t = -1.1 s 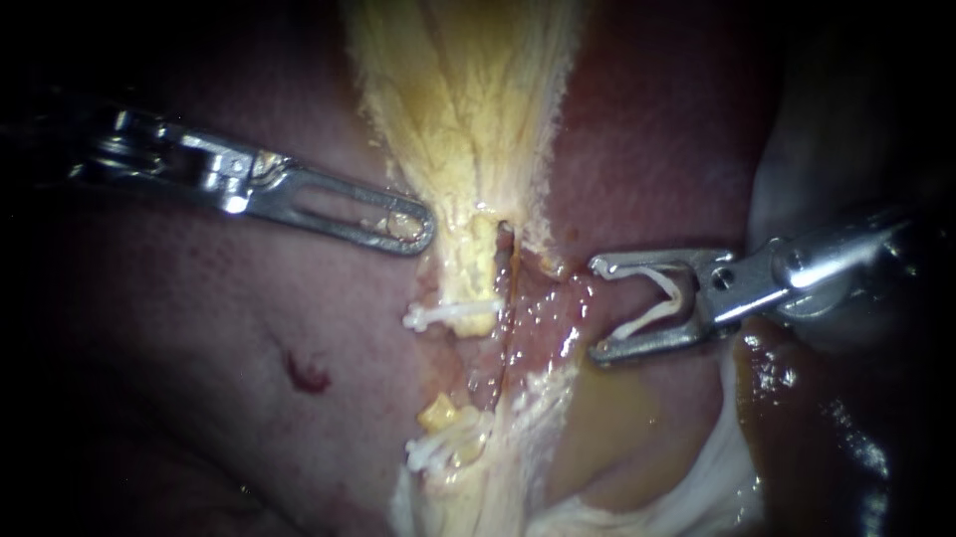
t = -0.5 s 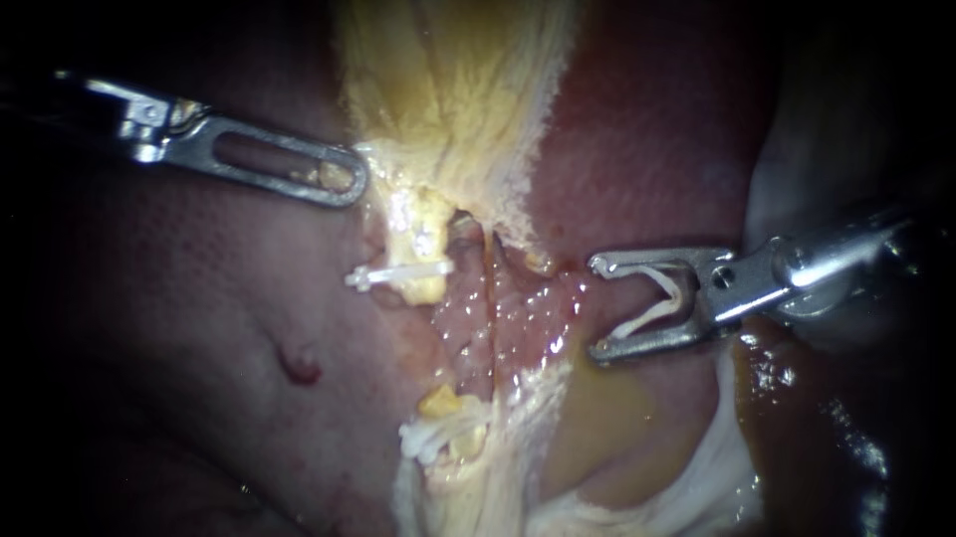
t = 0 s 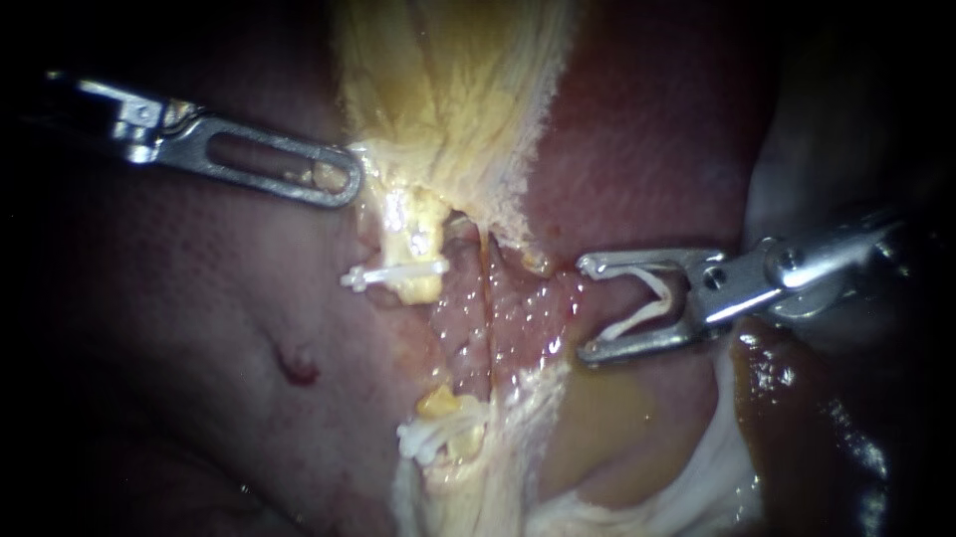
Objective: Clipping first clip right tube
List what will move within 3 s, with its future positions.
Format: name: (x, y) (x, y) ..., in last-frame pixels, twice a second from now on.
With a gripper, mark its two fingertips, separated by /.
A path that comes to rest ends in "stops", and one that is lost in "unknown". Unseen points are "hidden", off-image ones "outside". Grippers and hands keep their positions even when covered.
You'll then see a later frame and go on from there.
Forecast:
open white surgical clip: (632, 303) (582, 326) (533, 350) (506, 381) (500, 399) (502, 403) (505, 405)
right gripper: (578, 264)/(580, 355) (532, 292)/(530, 379) (484, 319)/(480, 403) (452, 354)/(456, 436) (441, 376)/(453, 455) stops

